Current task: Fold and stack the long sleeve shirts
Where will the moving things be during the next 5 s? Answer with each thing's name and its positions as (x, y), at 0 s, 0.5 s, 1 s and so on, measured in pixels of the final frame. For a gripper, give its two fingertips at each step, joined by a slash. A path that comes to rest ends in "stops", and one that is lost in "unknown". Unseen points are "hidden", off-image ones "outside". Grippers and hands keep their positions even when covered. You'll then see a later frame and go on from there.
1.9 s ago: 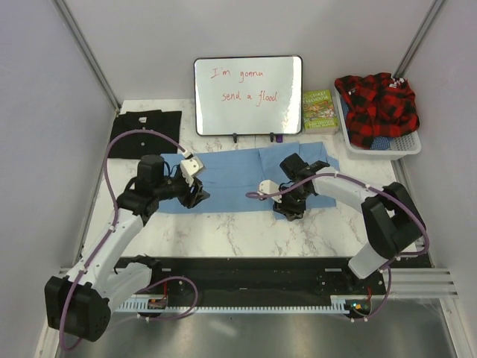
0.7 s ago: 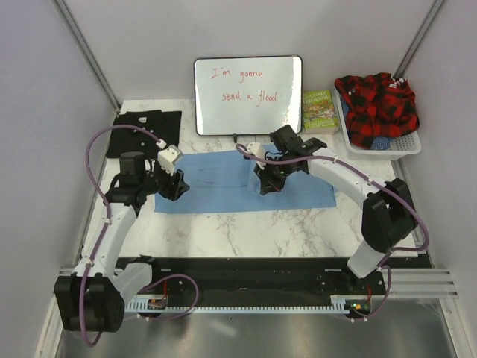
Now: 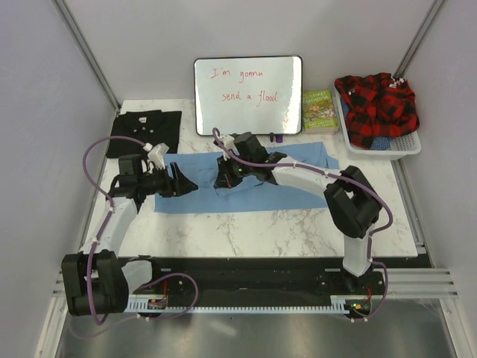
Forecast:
robot's left gripper: (186, 187)/(197, 186) (163, 175)/(177, 172) (161, 178)/(175, 174) (174, 178)/(183, 175) (187, 178)/(187, 178) (202, 168)/(202, 168) (221, 160)/(221, 160) (210, 161)/(210, 161) (196, 172)/(196, 172) (180, 179)/(180, 179) (173, 177)/(180, 181)
robot's right gripper: (216, 185)/(216, 185) (202, 182)/(202, 182) (194, 182)/(194, 182) (191, 184)/(191, 184) (189, 184)/(189, 184) (215, 158)/(225, 150) (276, 146)/(292, 140) (281, 156)/(298, 147) (285, 163)/(297, 156) (289, 178)/(297, 175) (291, 185)/(298, 182)

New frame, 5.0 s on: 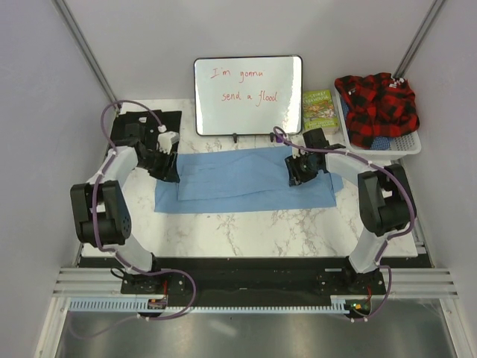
robot's left gripper: (173, 178)/(180, 181) (185, 200)/(188, 204) (193, 212)/(197, 217) (155, 197)/(168, 193) (160, 211)/(172, 202) (166, 210)/(177, 198) (172, 204)/(181, 194) (181, 198)/(184, 194) (175, 191)/(175, 191) (175, 180)/(175, 180) (189, 177)/(189, 177)
robot's right gripper: (291, 185)/(298, 181) (297, 177)/(307, 173) (297, 184)/(305, 180) (256, 189)/(261, 185) (221, 194)/(225, 191) (220, 197)/(223, 194) (218, 196)/(221, 193) (217, 195)/(220, 193) (217, 189)/(225, 182) (261, 181)/(269, 178) (263, 188)/(269, 185)

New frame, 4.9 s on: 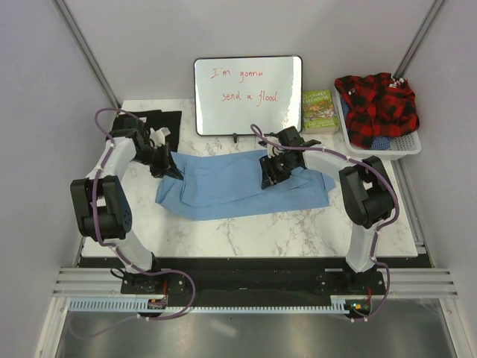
light blue long sleeve shirt: (245, 184) (262, 183) (265, 183) (264, 184) (264, 184) (275, 202) (272, 209) (251, 208) (244, 207) stops
robot's left gripper: (183, 178)/(183, 178) (217, 178)/(217, 178) (233, 182)/(239, 179) (228, 163)/(241, 159) (218, 167)/(224, 171) (239, 221)/(239, 222) (224, 174)/(233, 181) (202, 180)/(216, 186) (210, 195)/(219, 197) (213, 208)/(222, 210) (216, 212)/(223, 214)
robot's right gripper: (263, 188)/(269, 184) (263, 188)/(269, 185) (262, 188)/(268, 185) (265, 184)/(272, 180) (270, 184)/(277, 181) (294, 182)/(302, 179) (286, 188)/(293, 184) (250, 182)/(254, 174) (285, 194)/(299, 189) (285, 234)/(297, 238) (278, 229)/(285, 232)

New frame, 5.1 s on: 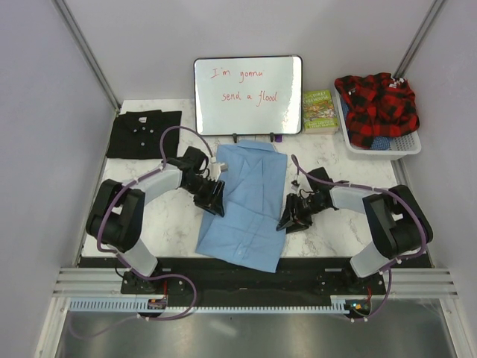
light blue long sleeve shirt: (244, 207) (243, 205) (243, 204) (243, 199) (246, 193) (250, 196) (250, 196) (250, 197) (249, 198) (249, 202) (251, 206)
robot's left gripper: (217, 213)/(224, 215) (220, 215)/(220, 215) (213, 214)/(213, 214) (209, 214)/(209, 214) (214, 208)/(214, 208) (205, 193)/(214, 197) (223, 229)/(224, 241) (238, 240)/(235, 253) (241, 245)/(240, 248) (240, 257)/(240, 257) (244, 224)/(244, 224)
robot's right gripper: (277, 229)/(283, 232) (269, 225)/(269, 225) (262, 217)/(262, 217) (265, 215)/(265, 215) (270, 202)/(270, 202) (274, 206)/(280, 202) (271, 226)/(274, 224) (269, 230)/(272, 229) (269, 230)/(272, 229) (256, 203)/(259, 201) (250, 200)/(253, 198)

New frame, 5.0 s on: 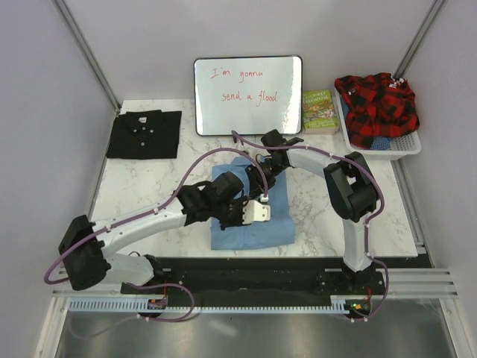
light blue long sleeve shirt: (251, 207) (250, 209) (251, 229) (251, 226) (251, 216) (250, 215) (248, 227) (249, 227) (247, 221) (246, 218) (247, 216)
robot's left gripper: (244, 221)/(244, 221) (241, 222)/(241, 222) (242, 248)/(242, 248) (242, 239)/(242, 239) (244, 206)/(244, 206) (244, 194)/(244, 194) (240, 214)/(240, 214) (243, 205)/(243, 205) (241, 188)/(241, 188) (244, 185)/(244, 185) (223, 158)/(226, 170)
robot's right gripper: (250, 200)/(253, 197) (253, 209)/(256, 207) (249, 200)/(252, 197) (245, 187)/(248, 184) (245, 189)/(248, 186) (246, 192)/(248, 190) (248, 199)/(251, 196) (248, 190)/(250, 189) (249, 191)/(251, 190) (252, 181)/(254, 179) (277, 173)/(284, 169)

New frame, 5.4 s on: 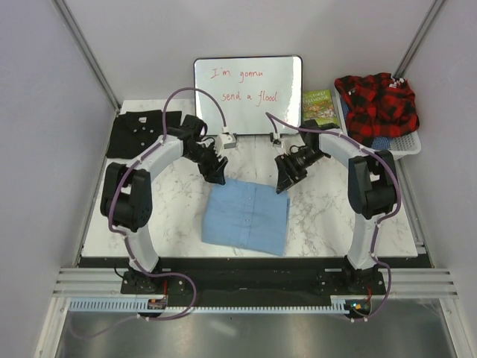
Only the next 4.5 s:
light blue long sleeve shirt: (247, 216) (247, 216) (251, 212) (257, 201) (260, 193) (260, 194) (260, 194) (263, 190) (266, 186) (268, 184)
robot's left gripper: (220, 172)/(225, 183) (222, 177)/(225, 183) (224, 178)/(224, 178) (227, 170)/(227, 170) (212, 151)/(224, 157) (244, 214)/(255, 209) (231, 211)/(239, 202) (246, 170)/(254, 165) (245, 212)/(254, 206) (217, 176)/(225, 170)
robot's right gripper: (277, 192)/(284, 188) (280, 194)/(281, 193) (286, 189)/(286, 189) (287, 176)/(287, 176) (286, 157)/(301, 149) (260, 209)/(271, 209) (267, 208)/(275, 211) (261, 177)/(270, 179) (251, 166)/(261, 162) (251, 176)/(258, 169)

